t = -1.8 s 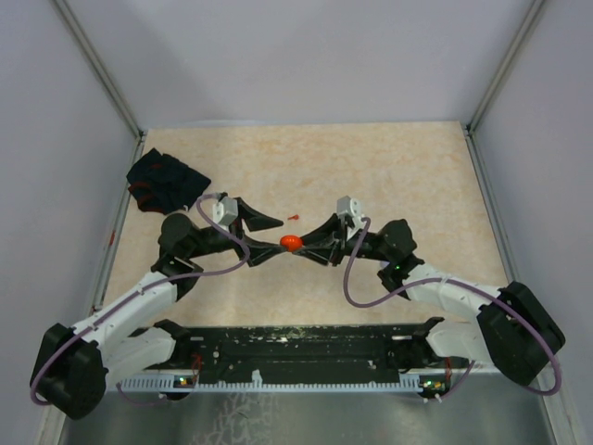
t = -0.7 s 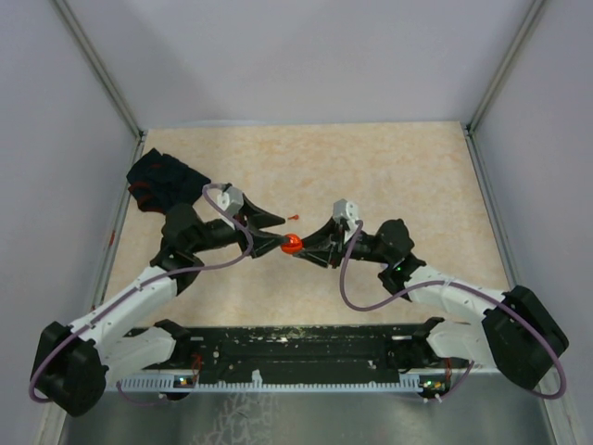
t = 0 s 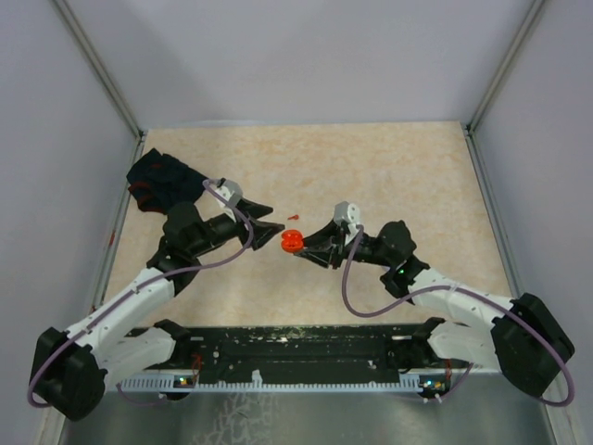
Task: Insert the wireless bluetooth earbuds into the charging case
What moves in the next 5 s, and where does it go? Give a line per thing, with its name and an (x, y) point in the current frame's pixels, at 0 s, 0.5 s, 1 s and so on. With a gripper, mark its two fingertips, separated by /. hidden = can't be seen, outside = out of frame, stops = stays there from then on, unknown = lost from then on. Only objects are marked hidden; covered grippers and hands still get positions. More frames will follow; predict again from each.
orange charging case: (292, 241) (308, 236) (318, 229) stops
robot's left gripper: (273, 210)/(284, 225) (258, 204)/(274, 213) (247, 200)/(265, 202) (231, 196)/(248, 193) (233, 207)/(249, 204) (232, 215)/(248, 212) (224, 205)/(239, 203) (223, 212)/(234, 210) (225, 212)/(231, 211) stops
robot's right gripper: (294, 250)/(295, 244) (308, 246)/(311, 240) (317, 238)/(321, 233) stops

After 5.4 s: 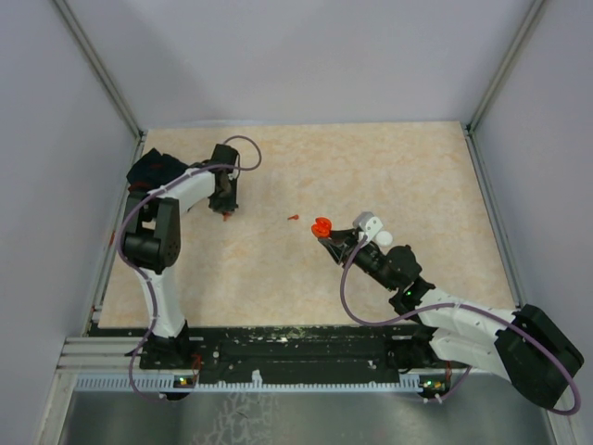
robot's left gripper: (226, 214)/(229, 214) (233, 218)/(237, 218) (264, 212)/(268, 213) (293, 214)/(297, 216) (319, 223)/(322, 225) (327, 227)/(330, 230) (328, 227)/(331, 230) (328, 228)/(331, 230) (329, 229)/(334, 234) (323, 224)/(335, 236) (288, 205)/(304, 214)

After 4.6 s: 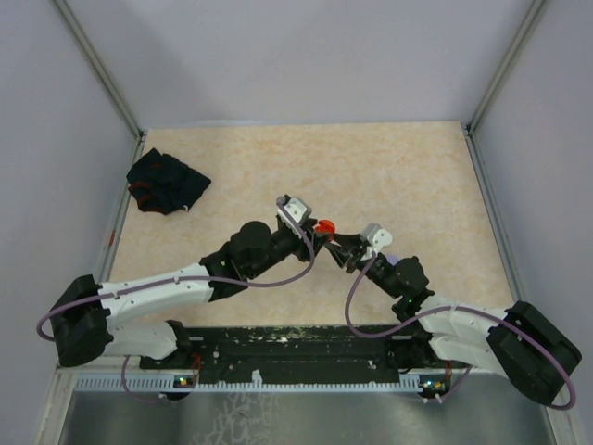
orange earbud: hidden (294, 218) hidden hidden hidden hidden (295, 219) (295, 220) (295, 220) (291, 223) (284, 229)
robot's left gripper: (319, 221)/(332, 233) (279, 202)/(295, 209) (281, 202)/(295, 208) (290, 209)/(303, 214) (293, 218)/(303, 221) (288, 218)/(299, 221) (292, 213)/(302, 217) (293, 215)/(300, 218) (294, 215)/(299, 217) (293, 218)/(296, 219) (284, 218)/(288, 219)

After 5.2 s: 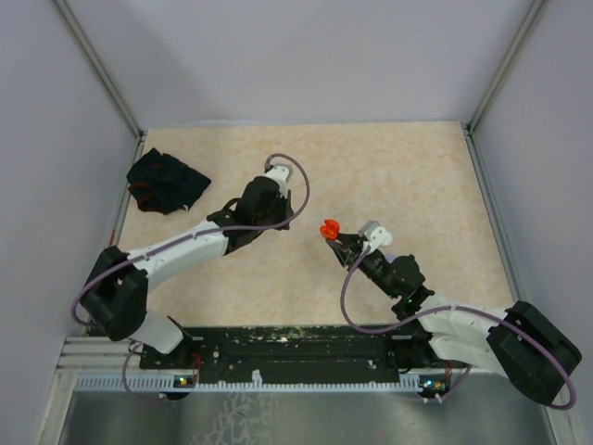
orange charging case: (330, 229) (331, 227) (331, 225) (332, 225) (333, 225) (333, 225) (333, 226) (333, 226) (334, 226) (325, 232) (319, 239)
robot's left gripper: (289, 213)/(293, 214) (306, 209)/(310, 211) (323, 211)/(326, 213) (328, 216)/(331, 218) (329, 216)/(332, 218) (329, 213)/(333, 215) (331, 217)/(334, 219) (326, 219)/(333, 224) (320, 214)/(334, 224) (305, 209)/(323, 225) (316, 229)/(327, 245)
robot's right gripper: (328, 238)/(333, 233) (328, 236)/(333, 232) (328, 234)/(333, 230) (329, 234)/(334, 229) (329, 234)/(334, 230) (329, 234)/(334, 229) (329, 233)/(335, 229) (330, 234)/(335, 230) (330, 235)/(335, 230) (323, 241)/(327, 236) (316, 249)/(320, 243)

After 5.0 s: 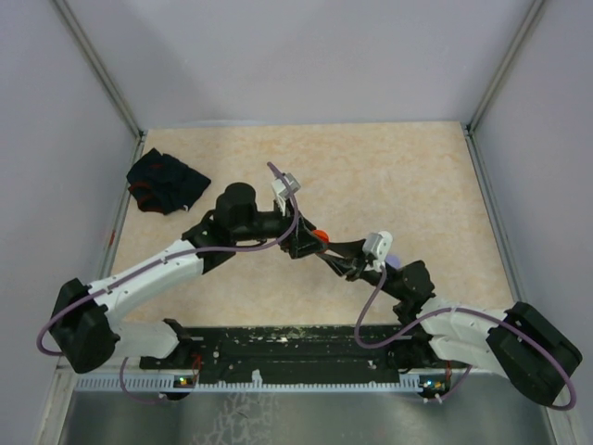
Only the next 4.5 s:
orange charging case: (319, 239) hidden (314, 242) (336, 236) (365, 243) (373, 251) (377, 255) stops
robot's left gripper: (317, 229)/(328, 246) (321, 234)/(327, 249) (302, 218)/(314, 234) (242, 201)/(271, 215) (204, 202)/(236, 209) (193, 208)/(224, 212) (194, 212)/(225, 217) (180, 222)/(210, 224) (164, 232)/(194, 237) (181, 241)/(209, 244)
robot's right gripper: (316, 249)/(320, 243) (314, 252)/(317, 246) (314, 247)/(317, 241) (327, 231)/(331, 229) (364, 248)/(369, 249) (374, 259)/(381, 261) (370, 246)/(388, 251) (389, 227)/(420, 232) (426, 235)/(462, 236) (421, 238)/(458, 240)

